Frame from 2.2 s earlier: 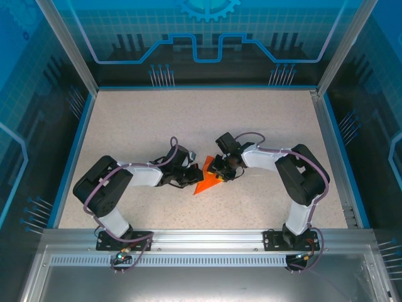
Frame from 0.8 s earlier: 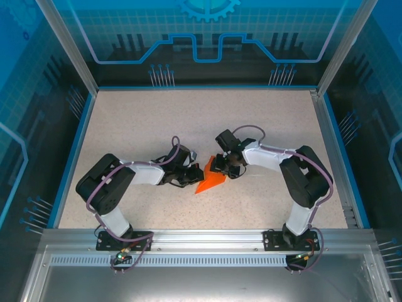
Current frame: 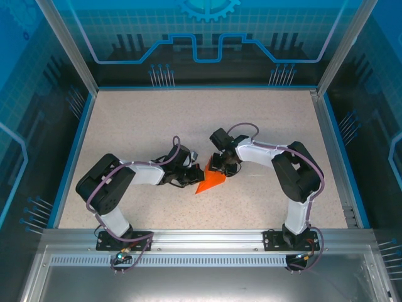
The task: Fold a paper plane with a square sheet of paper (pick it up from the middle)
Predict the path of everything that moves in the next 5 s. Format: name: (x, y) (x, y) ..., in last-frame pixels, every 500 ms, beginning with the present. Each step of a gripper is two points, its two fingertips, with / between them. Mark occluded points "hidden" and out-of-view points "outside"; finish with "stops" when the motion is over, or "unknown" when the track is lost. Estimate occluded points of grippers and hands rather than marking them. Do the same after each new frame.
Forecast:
robot's right gripper: (213, 171)/(223, 173) (214, 171)/(223, 174) (215, 171)/(223, 174) (216, 171)/(223, 174) (216, 171)/(223, 174) (215, 171)/(223, 174) (215, 171)/(223, 174) (214, 170)/(223, 173) (215, 168)/(216, 168) (206, 175)/(206, 175) (208, 179)/(208, 179)

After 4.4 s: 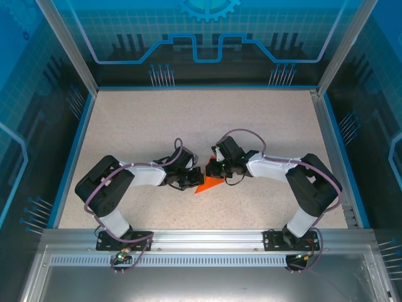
robot's right gripper: (207, 174)/(207, 174) (208, 179)/(208, 179) (211, 176)/(211, 176) (208, 176)/(208, 176) (209, 176)/(209, 176) (210, 170)/(210, 170) (211, 172)/(211, 172) (219, 163)/(219, 163) (219, 151)/(219, 151) (204, 172)/(204, 172) (207, 177)/(207, 177)

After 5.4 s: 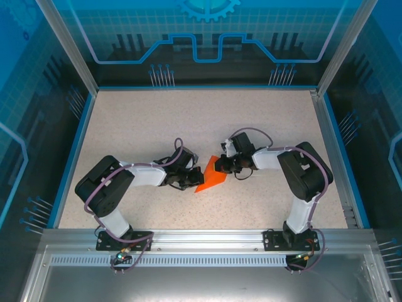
robot's right gripper: (215, 169)/(215, 169) (229, 156)/(229, 156) (218, 164)/(218, 164) (208, 175)/(208, 175) stops

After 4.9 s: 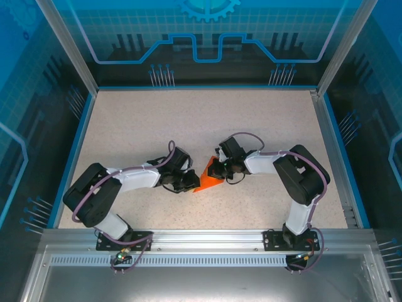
robot's right gripper: (209, 176)/(209, 176) (209, 176)/(209, 176) (209, 176)/(209, 176) (209, 176)/(209, 176) (209, 176)/(209, 176) (209, 176)/(209, 176) (209, 176)/(209, 176) (209, 175)/(209, 175) (205, 176)/(205, 176) (203, 183)/(203, 183) (202, 183)/(202, 183)

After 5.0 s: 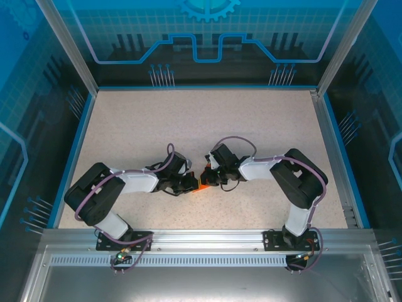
orange folded paper: (214, 172) (214, 172) (213, 173) (213, 173) (213, 173) (213, 173) (213, 173) (211, 173) (210, 170) (203, 154) (201, 151)
robot's left gripper: (197, 188)/(197, 188) (197, 188)/(197, 188) (197, 188)/(197, 188) (194, 176)/(201, 174) (186, 176)/(195, 173) (183, 177)/(194, 174) (182, 178)/(194, 175) (182, 178)/(194, 175) (178, 180)/(192, 173) (190, 170)/(201, 162) (196, 162)/(198, 160)
robot's right gripper: (202, 182)/(202, 182) (214, 172)/(214, 172) (229, 160)/(230, 160) (218, 166)/(227, 170) (212, 171)/(220, 175) (208, 170)/(214, 174) (212, 170)/(218, 174) (206, 172)/(211, 175) (202, 171)/(203, 171) (199, 153)/(199, 153) (197, 154)/(197, 154)

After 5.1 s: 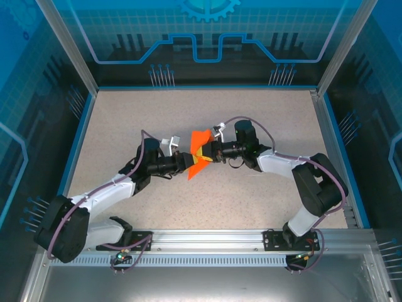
orange folded paper: (201, 151) (188, 152) (182, 155) (183, 159) (182, 161) (181, 161) (189, 164) (202, 168) (202, 169) (202, 172) (202, 173)
robot's left gripper: (196, 162)/(197, 161) (189, 159)/(189, 159) (173, 157)/(174, 157) (176, 161)/(191, 163) (159, 161)/(177, 155) (135, 174)/(154, 162) (137, 175)/(156, 163) (145, 173)/(162, 161) (151, 171)/(167, 159) (156, 173)/(172, 162) (165, 176)/(181, 166)
robot's right gripper: (197, 154)/(198, 155) (207, 147)/(216, 152) (227, 158)/(244, 162) (234, 161)/(252, 167) (206, 166)/(218, 166) (170, 174)/(175, 174) (177, 179)/(183, 178) (203, 184)/(209, 181) (195, 171)/(201, 171) (195, 181)/(201, 179) (200, 175)/(205, 174)

